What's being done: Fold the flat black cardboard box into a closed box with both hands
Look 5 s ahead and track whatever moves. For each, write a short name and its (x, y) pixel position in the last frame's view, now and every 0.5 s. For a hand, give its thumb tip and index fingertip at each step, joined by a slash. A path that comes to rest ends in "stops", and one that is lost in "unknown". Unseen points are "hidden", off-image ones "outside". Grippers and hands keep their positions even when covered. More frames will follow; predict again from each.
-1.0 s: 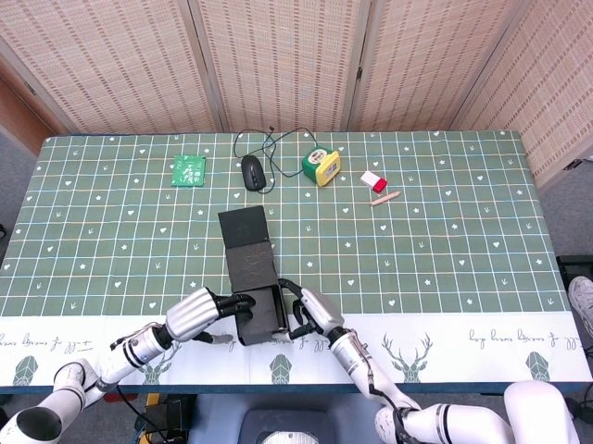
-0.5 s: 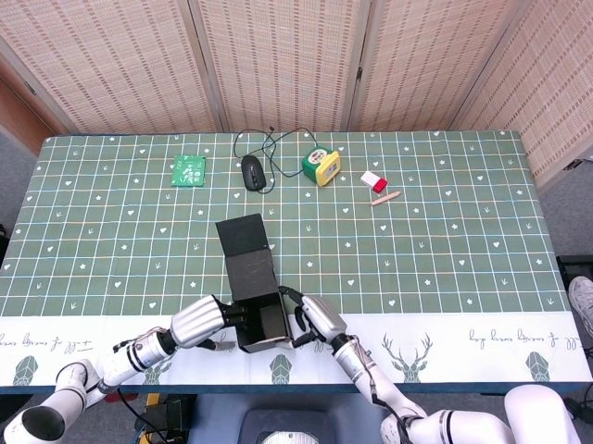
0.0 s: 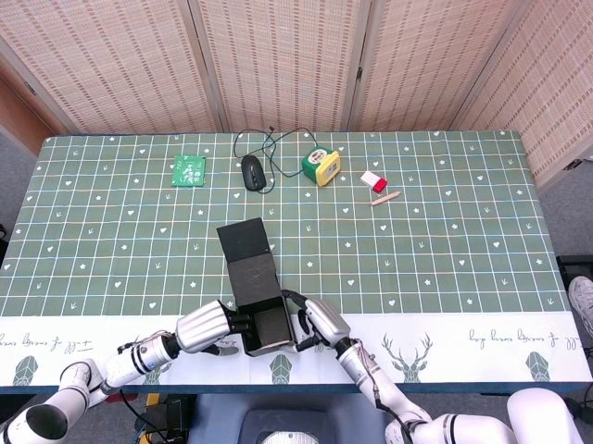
black cardboard box: (258, 292) (259, 289) (258, 284) (256, 279) (262, 280) stops
left robot hand: (238, 350)/(254, 319) (235, 349)/(251, 319) (227, 340)/(240, 302) (215, 326)/(227, 276) (215, 325)/(215, 261) (213, 340)/(215, 273) (228, 348)/(230, 284) (243, 346)/(240, 284) (248, 344)/(240, 287) (252, 341)/(240, 289) (252, 347)/(243, 288)
right robot hand: (281, 349)/(282, 292) (280, 347)/(282, 291) (278, 343)/(282, 286) (276, 339)/(280, 279) (297, 341)/(298, 277) (321, 322)/(324, 248) (334, 313)/(341, 236) (340, 313)/(349, 236) (343, 309)/(353, 237) (345, 304)/(354, 239) (316, 280)/(321, 232)

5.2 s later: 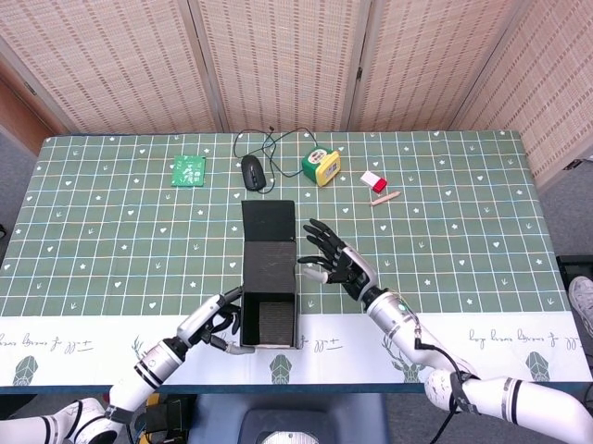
black cardboard box: (270, 280) (271, 287) (262, 311) (258, 329) (262, 319) (261, 309) (260, 311) (260, 306) (261, 302) stops
left robot hand: (254, 351)/(246, 290) (257, 351)/(248, 290) (242, 347)/(246, 286) (235, 343)/(251, 283) (241, 334)/(250, 276) (244, 324)/(246, 270) (243, 330)/(241, 270) (222, 322)/(222, 262) (209, 314)/(207, 254) (203, 309)/(200, 249) (184, 300)/(179, 238)
right robot hand: (301, 269)/(304, 228) (272, 283)/(291, 239) (276, 330)/(259, 273) (281, 374)/(233, 314) (277, 356)/(231, 300) (271, 333)/(232, 280) (271, 330)/(234, 281) (273, 324)/(239, 285) (271, 319)/(244, 290) (270, 315)/(248, 292) (309, 298)/(290, 262)

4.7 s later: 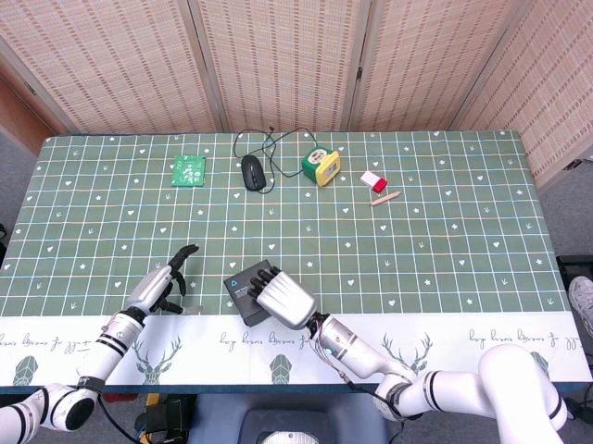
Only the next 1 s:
left robot hand: (202, 308)/(198, 247) (173, 295)/(167, 232) (115, 297)/(102, 240)
right robot hand: (270, 314)/(248, 292) (335, 288)/(318, 241) (425, 303)/(420, 246)

